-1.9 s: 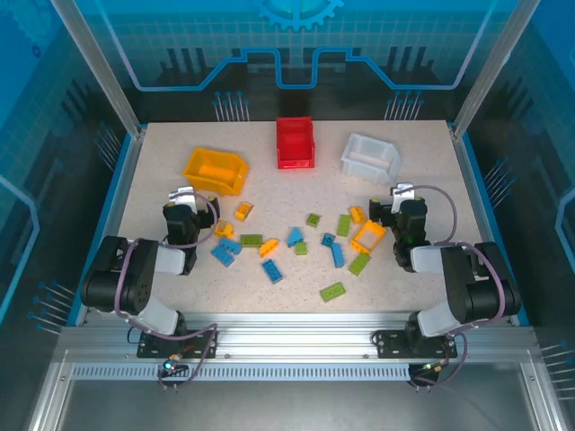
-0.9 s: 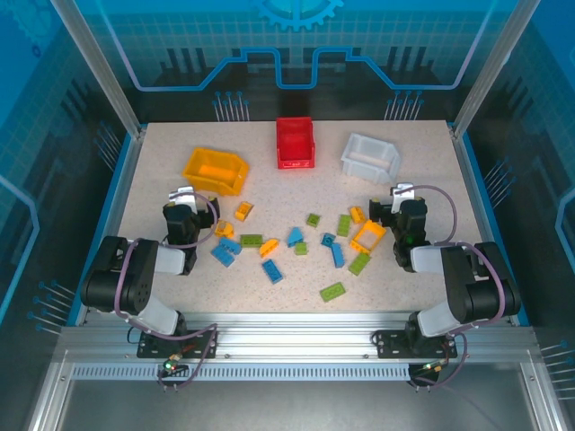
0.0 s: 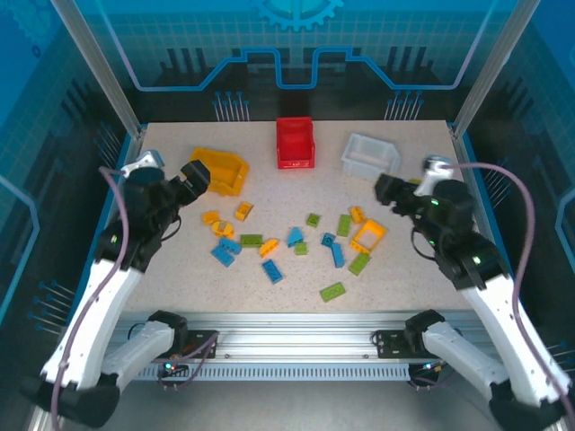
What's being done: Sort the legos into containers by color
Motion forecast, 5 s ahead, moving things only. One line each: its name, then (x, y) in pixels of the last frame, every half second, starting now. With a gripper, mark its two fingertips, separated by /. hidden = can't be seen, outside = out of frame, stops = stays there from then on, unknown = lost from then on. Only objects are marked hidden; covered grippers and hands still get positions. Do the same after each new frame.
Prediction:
yellow bin: (216, 171) (216, 171) (216, 172) (219, 173) (233, 175) (243, 185) (245, 178) (250, 171) stops
red bin: (295, 143) (295, 143) (295, 143) (295, 143) (294, 143) (294, 143) (298, 168) stops
translucent white bin: (371, 158) (371, 158) (371, 158) (371, 158) (371, 158) (371, 158) (371, 158) (371, 158) (371, 158) (368, 160) (353, 168)
robot's left gripper: (174, 185)/(200, 167) (198, 195)/(215, 177) (204, 193)/(219, 178) (205, 188)/(213, 181) (215, 179)/(217, 178) (221, 190)/(223, 190) (225, 181)/(226, 180) (230, 173)/(231, 173) (227, 173)/(243, 169) (240, 195)/(256, 189) (244, 217)/(259, 211)
robot's right gripper: (383, 175)/(409, 181) (312, 176)/(336, 176) (302, 150)/(324, 152) (304, 146)/(320, 147) (308, 146)/(317, 146) (309, 150)/(313, 150) (317, 172)/(320, 172) (317, 178)/(320, 178) (329, 170)/(346, 171) (382, 161)/(391, 164) (360, 172)/(367, 174)

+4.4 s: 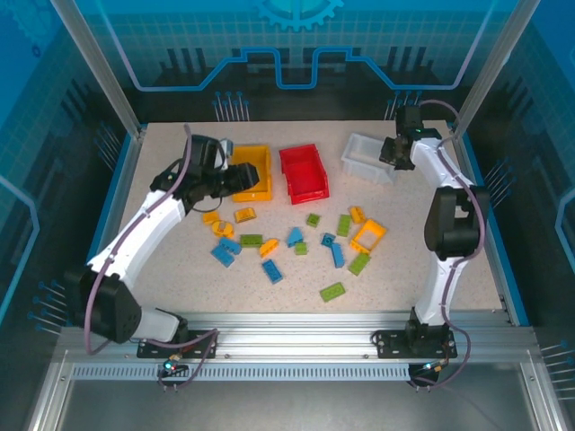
red bin: (304, 173) (299, 172) (295, 171) stops
translucent white bin: (371, 158) (356, 167) (342, 175) (330, 182) (330, 182) (333, 182) (337, 182) stops
orange lego window frame: (367, 236) (368, 236) (368, 236) (368, 236) (368, 236) (368, 236) (368, 236) (368, 230) (367, 214) (365, 198) (350, 183)
small orange lego brick: (357, 215) (355, 219) (353, 224) stops
robot's left gripper: (240, 183)/(256, 177) (243, 215)/(258, 209) (248, 223)/(263, 217) (247, 230)/(263, 224) (252, 226)/(268, 221) (256, 229)/(272, 225) (264, 233)/(281, 230) (294, 244)/(313, 251) (301, 251)/(320, 259) (296, 246)/(317, 253) (276, 216)/(301, 220)
robot's right gripper: (386, 158)/(396, 161) (367, 170)/(374, 172) (330, 177)/(337, 179) (322, 175)/(332, 177) (347, 174)/(366, 178) (347, 183)/(357, 184) (354, 178)/(365, 179) (380, 213)/(394, 219) (376, 240)/(384, 245) (386, 228)/(387, 228) (356, 171)/(356, 171)

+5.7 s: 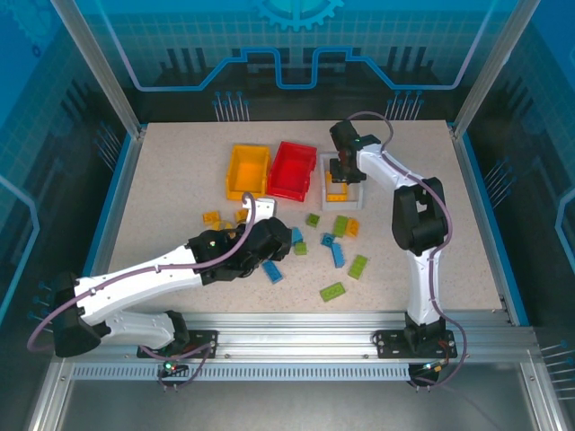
blue rectangular lego brick: hidden (223, 256) (223, 256) (223, 256) (221, 258) hidden hidden hidden (247, 182) stops
robot's left gripper: (260, 230)/(283, 232) (232, 239)/(255, 235) (205, 259)/(218, 247) (216, 266)/(230, 254) (218, 266)/(231, 256) (211, 266)/(220, 260) (235, 205)/(244, 202) (240, 180)/(254, 178) (235, 181)/(252, 178) (280, 247)/(299, 250) (286, 250)/(305, 255)
robot's right gripper: (339, 178)/(348, 178) (335, 152)/(351, 152) (290, 261)/(304, 250) (281, 261)/(296, 250) (281, 261)/(296, 250) (279, 260)/(293, 250) (278, 217)/(294, 211) (284, 209)/(301, 205) (309, 221)/(328, 221) (355, 262)/(376, 267) (353, 259)/(369, 265)

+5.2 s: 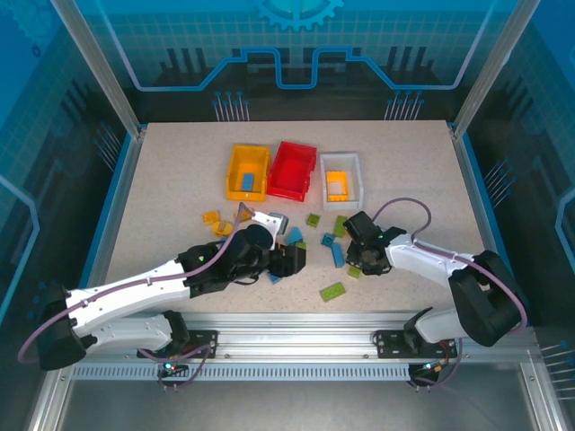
blue curved lego brick: (230, 245) (230, 245) (230, 245) (230, 245) (230, 245) (230, 245) (226, 244) hidden hidden (258, 174) (258, 174)
green rectangular lego brick: (358, 267) (335, 236) (312, 204) (294, 179) stops
robot's left gripper: (285, 249)/(304, 254) (245, 228)/(268, 227) (223, 228)/(247, 224) (213, 231)/(236, 225) (212, 247)/(229, 234) (223, 248)/(235, 235) (224, 252)/(229, 247) (230, 192)/(236, 189) (246, 165)/(253, 163) (242, 176)/(258, 173) (242, 178)/(261, 174)
robot's right gripper: (355, 259)/(362, 263) (303, 198)/(309, 198) (287, 168)/(292, 168) (279, 174)/(294, 173) (262, 196)/(281, 188) (270, 240)/(287, 231) (274, 239)/(291, 230) (293, 215)/(310, 212) (299, 206)/(316, 204) (310, 210)/(329, 211) (344, 221)/(365, 228)

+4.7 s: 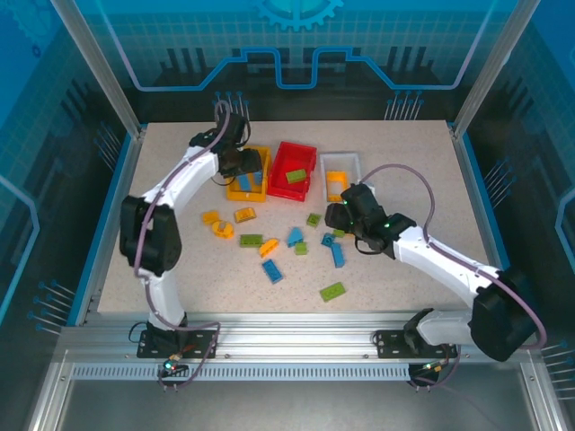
green rectangular lego brick: (252, 241) (252, 241) (252, 241) (252, 241) (252, 241) (252, 241) (252, 241) (252, 241) (252, 242) (268, 197) (283, 175)
small orange lego brick: hidden (352, 227) (350, 227) (358, 225) (343, 189) (337, 183) stops
robot's left gripper: (238, 171)/(255, 167) (241, 196)/(259, 191) (247, 211)/(265, 208) (256, 212)/(273, 209) (266, 213)/(284, 210) (258, 224)/(277, 222) (234, 237)/(255, 227) (241, 248)/(251, 226) (246, 251)/(251, 237) (254, 202)/(259, 196) (284, 165)/(291, 164)
robot's right gripper: (332, 212)/(354, 217) (344, 223)/(363, 230) (344, 220)/(355, 225) (355, 220)/(363, 224) (337, 174)/(346, 176) (333, 175)/(351, 178) (301, 214)/(322, 207) (293, 230)/(314, 218) (294, 230)/(314, 219) (304, 224)/(324, 215) (311, 205)/(332, 200)

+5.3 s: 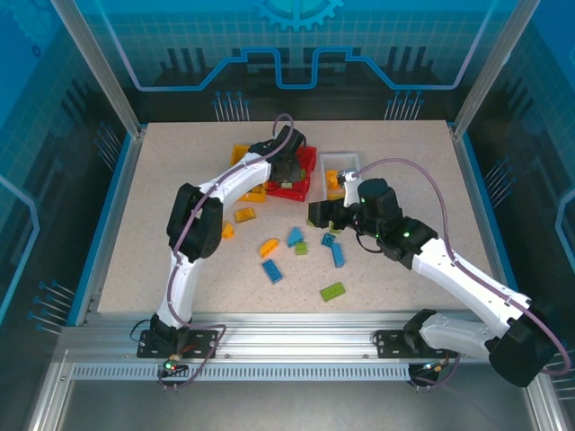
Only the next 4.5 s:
orange curved lego brick: (269, 247) (269, 247) (269, 247) (269, 246) (270, 246) (270, 245) hidden (345, 175) (349, 181) (349, 181)
robot's left gripper: (280, 175)/(293, 175) (267, 165)/(287, 163) (195, 230)/(217, 220) (192, 247)/(216, 240) (197, 249)/(219, 244) (219, 242)/(240, 237) (275, 229)/(296, 228) (283, 228)/(304, 227) (276, 228)/(298, 228) (292, 216)/(315, 222)
robot's right gripper: (310, 205)/(332, 200) (292, 210)/(315, 202) (256, 234)/(278, 227) (259, 243)/(277, 250) (265, 246)/(274, 251) (280, 222)/(286, 224) (344, 178)/(349, 179) (346, 168)/(353, 167) (334, 162)/(350, 160) (335, 196)/(359, 194)

